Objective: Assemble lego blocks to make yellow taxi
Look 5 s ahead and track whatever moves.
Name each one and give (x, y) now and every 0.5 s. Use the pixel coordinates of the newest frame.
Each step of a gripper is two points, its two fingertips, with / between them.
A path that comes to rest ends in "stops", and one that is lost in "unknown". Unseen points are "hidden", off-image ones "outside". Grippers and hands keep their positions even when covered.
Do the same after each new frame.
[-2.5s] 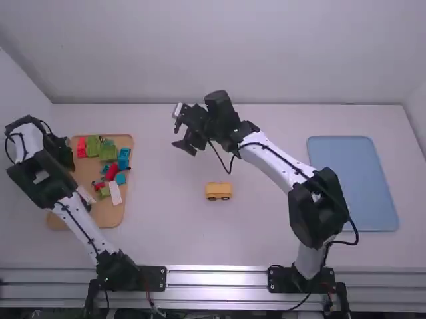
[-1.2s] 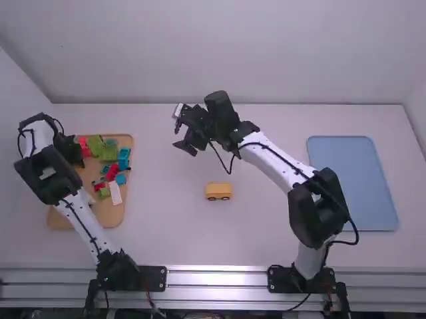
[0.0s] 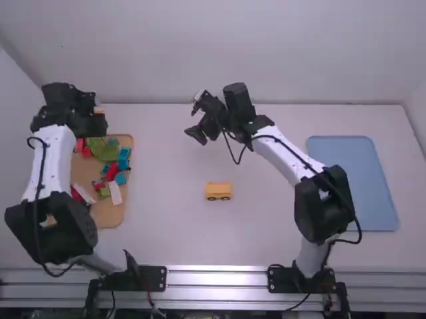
small yellow lego brick: (98, 114) (168, 156) (192, 179) (188, 189) (185, 193) (184, 193) (184, 193) (184, 193) (187, 191) (196, 188) (204, 184)
robot's left gripper: (101, 127)/(109, 127) (175, 162)/(179, 168) (180, 186)/(181, 192) (179, 191)/(179, 199) (182, 181)/(181, 205) (183, 180)/(185, 202) (177, 177)/(182, 200) (180, 186)/(183, 201) (182, 191)/(183, 197) (180, 184)/(181, 191) (200, 181)/(200, 188)
robot's right gripper: (187, 130)/(201, 108) (208, 139)/(216, 119) (233, 145)/(240, 117) (233, 146)/(241, 120) (233, 143)/(241, 118) (233, 143)/(241, 118) (228, 146)/(236, 120) (225, 147)/(233, 121) (225, 147)/(233, 121) (231, 162)/(239, 136) (232, 190)/(237, 164)

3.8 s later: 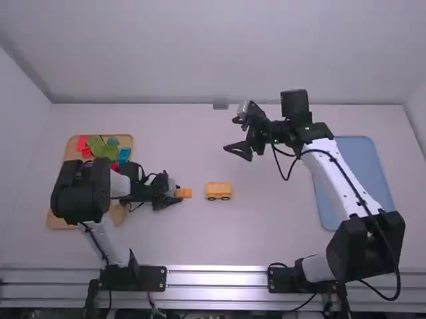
small yellow lego brick: (184, 193) (192, 189) (201, 186) (208, 183) (211, 184) (214, 185) (215, 185) stops
robot's left gripper: (181, 189)/(183, 199) (181, 191)/(182, 198) (190, 180)/(190, 187) (207, 180)/(207, 187) (208, 181)/(208, 188) (212, 182)/(213, 189) (213, 182)/(214, 189) (214, 184)/(215, 191) (217, 183)/(218, 190) stops
robot's right gripper: (225, 147)/(233, 121) (228, 151)/(237, 125) (232, 179)/(239, 153) (226, 198)/(229, 173) (221, 199)/(222, 175) (219, 197)/(220, 179) (219, 195)/(220, 181) stops

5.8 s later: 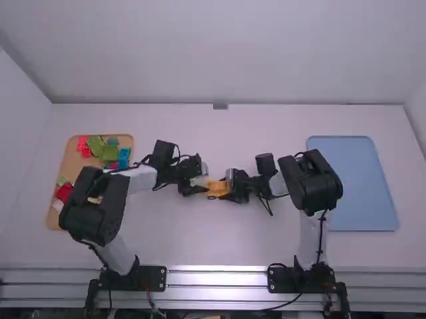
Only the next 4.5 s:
yellow lego car base with wheels: (218, 190) (264, 166) (313, 158) (345, 167) hidden hidden (339, 179) stops
small yellow lego brick: (217, 185) (264, 161) (314, 153) (347, 163) hidden hidden (344, 176) stops
robot's left gripper: (205, 168)/(208, 189) (159, 152)/(178, 160) (140, 158)/(164, 154) (146, 162)/(170, 158) (156, 148)/(184, 154) (141, 146)/(167, 150) (125, 155)/(143, 156) (135, 180)/(141, 181) (139, 184)/(139, 184) unknown
robot's right gripper: (219, 195)/(220, 182) (244, 171)/(250, 160) (331, 154)/(348, 152) (329, 172)/(354, 180) (304, 156)/(335, 155) (287, 155)/(314, 150) (301, 157)/(319, 157) (302, 178)/(309, 178) (304, 184)/(304, 184) unknown

